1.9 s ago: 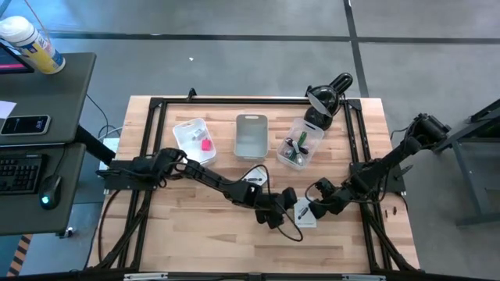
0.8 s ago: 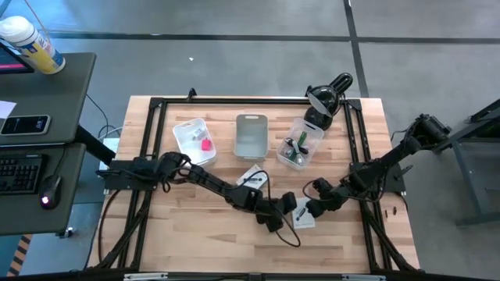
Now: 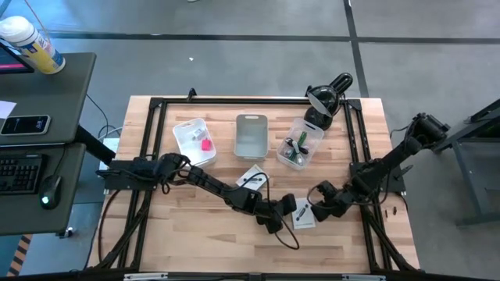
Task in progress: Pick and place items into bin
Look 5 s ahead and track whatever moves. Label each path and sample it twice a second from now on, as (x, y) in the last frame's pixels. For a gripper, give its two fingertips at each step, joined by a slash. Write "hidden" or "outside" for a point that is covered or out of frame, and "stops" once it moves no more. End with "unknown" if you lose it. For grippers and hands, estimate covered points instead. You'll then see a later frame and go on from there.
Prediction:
white packaged item card: (303, 213) (303, 213) (300, 214) (297, 214) (296, 213) (294, 211) (293, 209) (293, 208) (293, 208) (294, 210) (296, 214)
robot's left gripper: (293, 214)/(286, 216) (294, 215)/(287, 217) (294, 214)/(288, 216) (289, 213)/(282, 214) (290, 217)/(283, 217) (286, 214)/(279, 215) (288, 212)/(282, 214) (290, 206)/(284, 209) (285, 205)/(279, 207) (292, 212)/(285, 213) (304, 213)/(298, 215)
robot's right gripper: (317, 213)/(317, 213) (317, 211)/(317, 211) (312, 216)/(312, 216) (307, 217)/(308, 217) (305, 214)/(305, 214) stops

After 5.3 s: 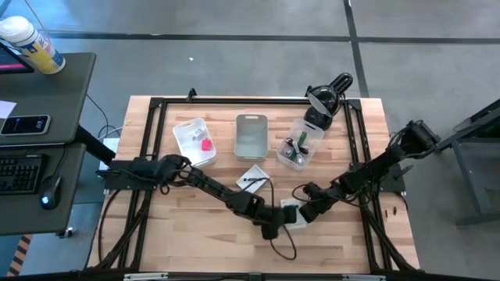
robot's left gripper: (293, 214)/(286, 215) (287, 209)/(280, 210) (287, 210)/(280, 211) (286, 213)/(279, 214) (283, 199)/(277, 200) (277, 205)/(272, 206) (278, 204)/(278, 205) (277, 205)/(277, 206) (280, 209)/(279, 209) (281, 212)/(281, 212) (275, 208)/(275, 208)
robot's right gripper: (303, 216)/(303, 216) (302, 216)/(302, 216) (301, 218)/(302, 217) (300, 221)/(303, 218) (303, 221)/(307, 218) (305, 221)/(308, 218) (305, 221)/(308, 218) (304, 217)/(308, 215) (306, 214)/(310, 212) (304, 209)/(308, 208) (302, 207)/(306, 205)

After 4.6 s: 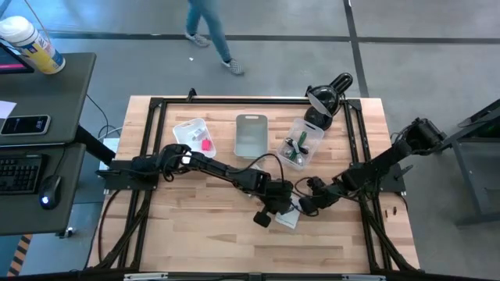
robot's left gripper: (281, 212)/(281, 212) (274, 207)/(274, 207) (268, 197)/(268, 197) (267, 203)/(267, 203) (274, 206)/(274, 206) (273, 203)/(273, 203) (274, 202)/(274, 202) (276, 209)/(276, 209) (279, 210)/(279, 210) (278, 209)/(278, 209) (281, 205)/(281, 205)
robot's right gripper: (303, 208)/(307, 206) (303, 209)/(307, 207) (306, 210)/(310, 209) (300, 209)/(304, 208) (296, 210)/(300, 209) (296, 212)/(299, 211) (299, 212)/(303, 211) (294, 206)/(298, 205) (291, 204)/(295, 203) (292, 220)/(295, 218) (291, 216)/(294, 215)

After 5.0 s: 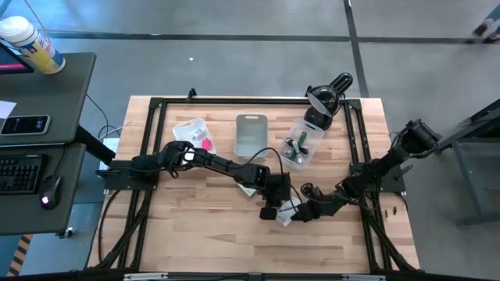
white packaged item card: (287, 211) (287, 211) (287, 211) (286, 211) (287, 212) (287, 213) (290, 214) (292, 216) (290, 212) (285, 204) (279, 192)
robot's left gripper: (281, 205)/(281, 205) (280, 207)/(280, 207) (281, 208)/(281, 208) (281, 209)/(281, 209) (280, 211)/(280, 211) (278, 215)/(278, 215) (278, 220)/(278, 220) (287, 217)/(287, 217) (282, 214)/(282, 214) (272, 176)/(272, 176) (246, 149)/(246, 149)
robot's right gripper: (291, 216)/(294, 215) (291, 216)/(295, 215) (288, 215)/(293, 213) (290, 219)/(294, 218) (290, 219)/(293, 218) (290, 218)/(293, 217) (291, 217)/(294, 215) (291, 214)/(293, 213) (293, 214)/(294, 213) (290, 210)/(291, 210) (280, 192)/(281, 192)

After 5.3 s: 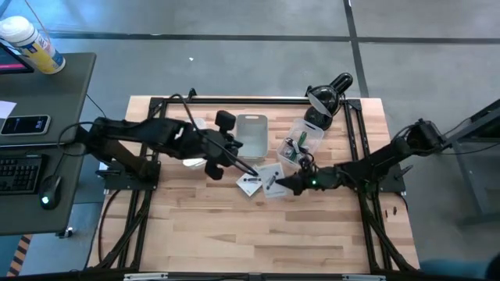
white packaged item card: (273, 180) (270, 176) (270, 169) (264, 154) (260, 137) (247, 137) (250, 132) (252, 131) (253, 131) (253, 134) (251, 143)
robot's left gripper: (242, 144)/(242, 144) (246, 153)/(246, 153) (241, 170)/(241, 170) (223, 160)/(223, 160) (220, 165)/(220, 165) (217, 170)/(217, 170) (208, 168)/(208, 168) (207, 165)/(207, 165) stops
robot's right gripper: (276, 182)/(276, 181) (274, 177)/(274, 176) (272, 170)/(273, 170) (265, 156)/(266, 155) (262, 140)/(264, 139) (249, 139)/(250, 139) (249, 132)/(250, 132) (254, 131)/(255, 131) stops

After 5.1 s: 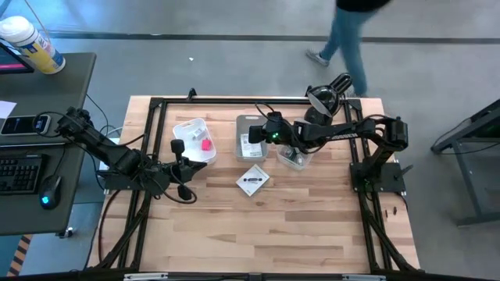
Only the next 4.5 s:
white packaged item card: (253, 180) (253, 180) (253, 180) (253, 180) (253, 180) (253, 181) (254, 184) (255, 186) (256, 196) (256, 201)
robot's left gripper: (207, 164)/(207, 164) (208, 169)/(208, 169) (220, 179)/(220, 179) (232, 190)/(232, 190) (244, 176)/(244, 176) (253, 184)/(253, 184) (248, 182)/(248, 182) (248, 191)/(248, 191) (251, 206)/(251, 206) (242, 194)/(242, 194)
robot's right gripper: (251, 131)/(256, 131) (246, 133)/(250, 131) (258, 160)/(262, 157) (275, 181)/(279, 176) (282, 188)/(287, 183) (285, 188)/(289, 183) (285, 189)/(290, 184) (285, 190)/(290, 185) (286, 191)/(290, 186) (289, 196)/(293, 191)

